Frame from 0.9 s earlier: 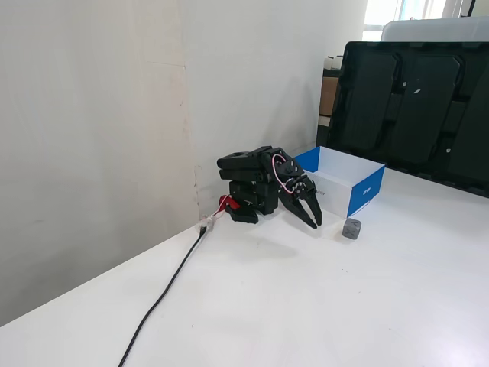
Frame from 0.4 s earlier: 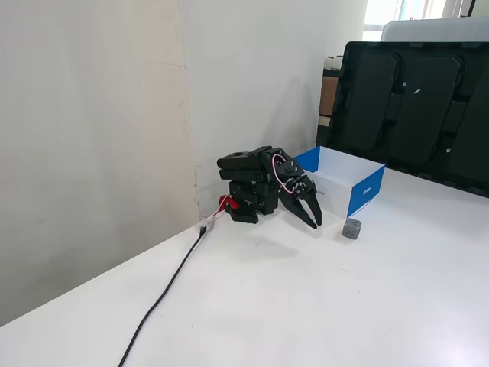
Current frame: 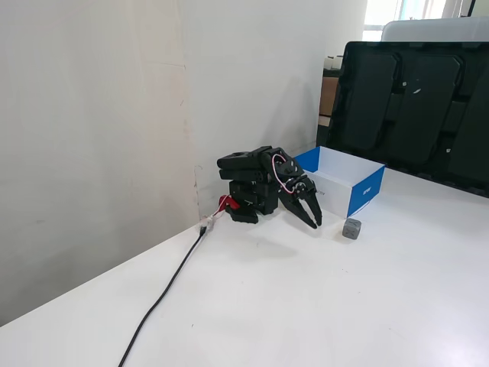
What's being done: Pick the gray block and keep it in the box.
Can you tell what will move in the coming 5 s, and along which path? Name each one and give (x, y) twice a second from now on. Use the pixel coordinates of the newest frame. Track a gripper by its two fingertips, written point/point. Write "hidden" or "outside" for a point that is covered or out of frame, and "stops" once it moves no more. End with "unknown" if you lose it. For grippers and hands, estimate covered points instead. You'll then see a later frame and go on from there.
gray block: (351, 229) (351, 229) (351, 229) (351, 229) (351, 229) (352, 229) (352, 229) (351, 225) (353, 204) (349, 157) (331, 146)
black robot gripper: (316, 228)/(320, 225) (316, 228)/(320, 225) (317, 227)/(322, 223) (323, 222)/(337, 217) (328, 217)/(353, 210) (336, 218)/(369, 212) (343, 226)/(373, 225) (343, 226)/(361, 228) (345, 205)/(363, 206) (342, 163)/(359, 157) (325, 152)/(338, 144)

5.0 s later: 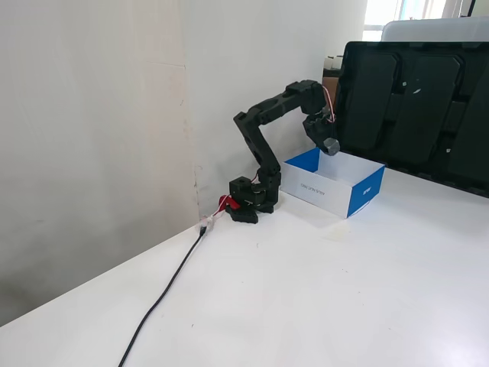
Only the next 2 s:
gray block: (331, 146) (345, 180) stops
black robot gripper: (325, 152)/(338, 144) (337, 157)/(359, 138) (343, 167)/(348, 163) (325, 205)/(330, 202) (312, 228)/(316, 224)

